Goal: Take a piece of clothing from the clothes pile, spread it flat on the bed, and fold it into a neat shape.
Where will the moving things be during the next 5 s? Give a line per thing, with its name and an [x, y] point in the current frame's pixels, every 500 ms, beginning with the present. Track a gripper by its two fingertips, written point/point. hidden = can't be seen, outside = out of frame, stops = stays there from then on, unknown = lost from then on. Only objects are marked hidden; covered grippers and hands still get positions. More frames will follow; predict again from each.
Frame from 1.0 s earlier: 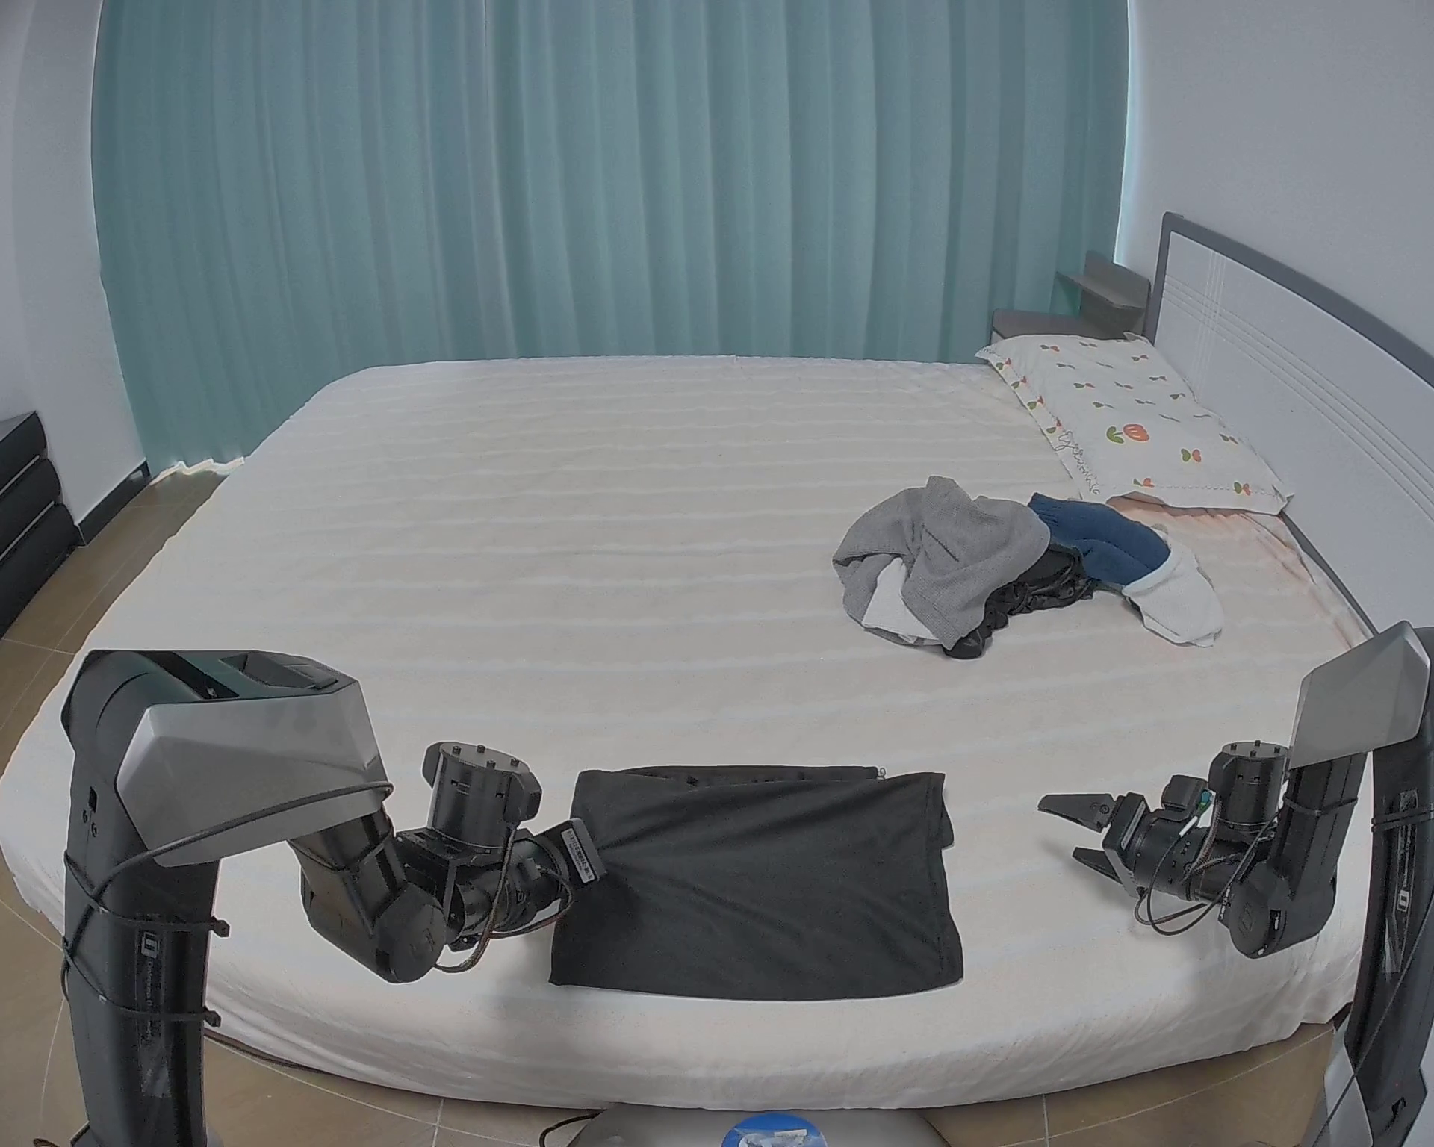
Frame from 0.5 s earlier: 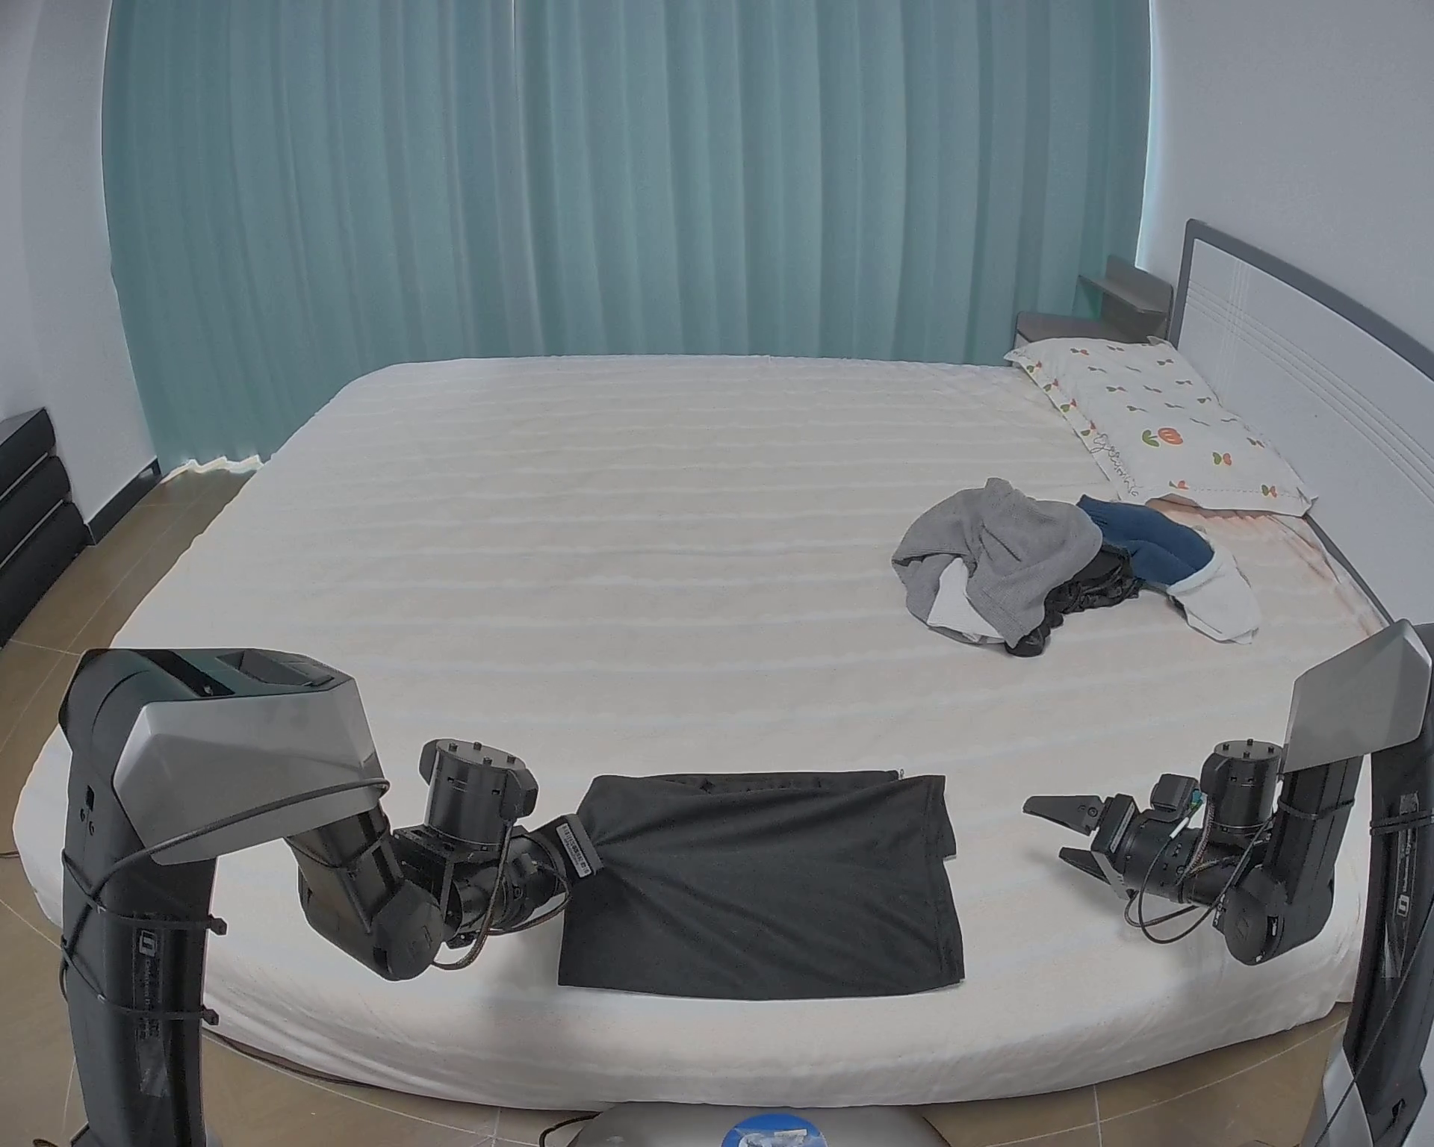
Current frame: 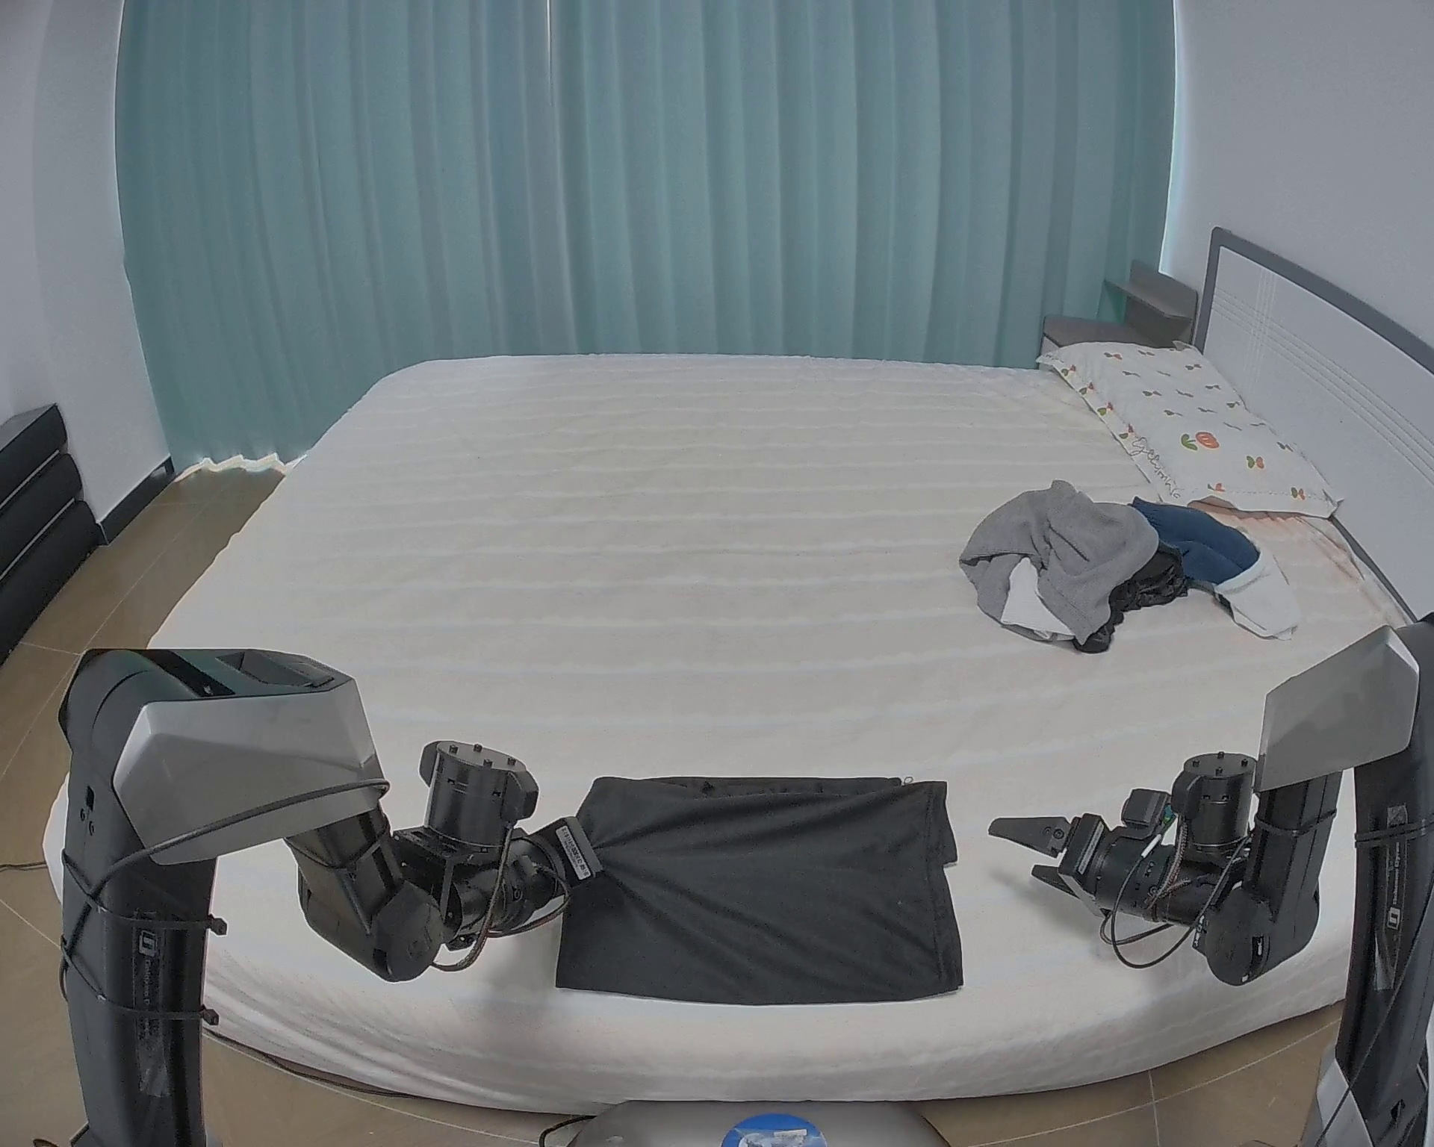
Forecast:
robot's left gripper: [576, 856]/[581, 853] [570, 856]/[576, 853] [577, 871]/[582, 868] [538, 913]/[612, 882] [505, 864]/[592, 819] [450, 813]/[538, 763] [264, 687]/[358, 631] [79, 676]/[169, 632] outside/[4, 781] outside outside/[56, 929]
robot's right gripper: [996, 817]/[1037, 860] [990, 823]/[1032, 866] [990, 823]/[1032, 866] [989, 824]/[1031, 867] [1003, 791]/[1048, 833] [1067, 750]/[1123, 783] [1215, 695]/[1277, 708] [1312, 809]/[1372, 789] [1380, 931]/outside outside outside

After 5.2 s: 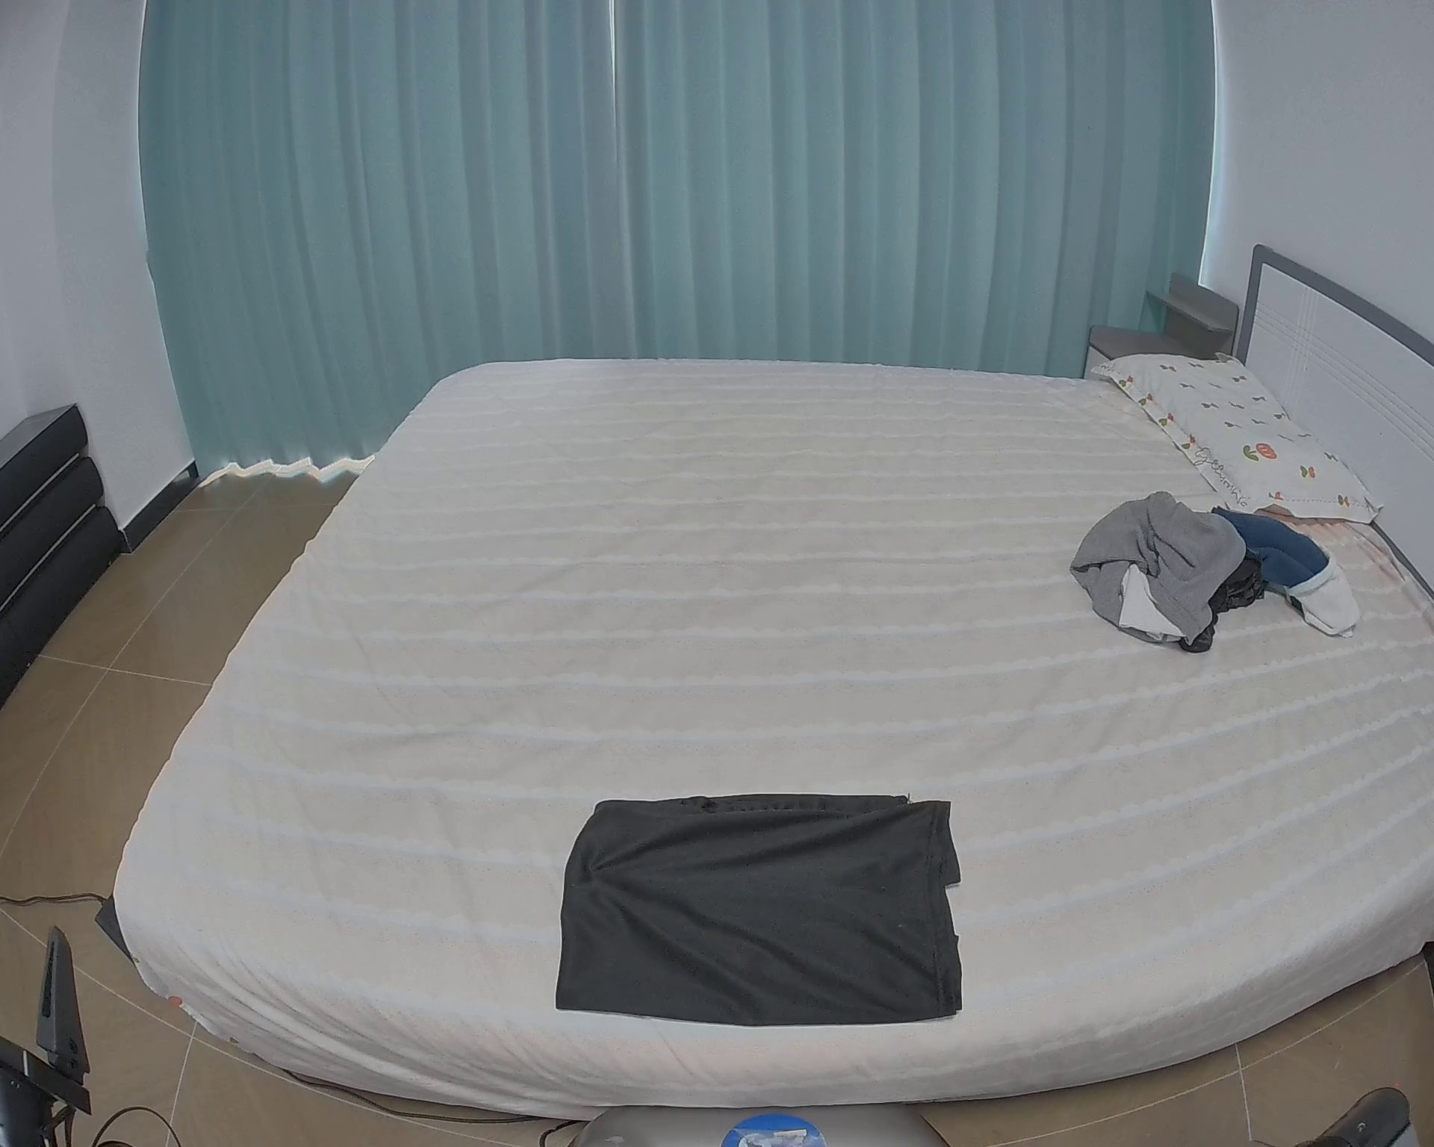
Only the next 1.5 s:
robot's left gripper: outside/[61, 933] [30, 931]/[129, 979] [73, 956]/[177, 1017] [75, 958]/[179, 1018]
robot's right gripper: outside [1362, 933]/outside [1337, 959]/[1421, 899] [1339, 959]/[1418, 917]

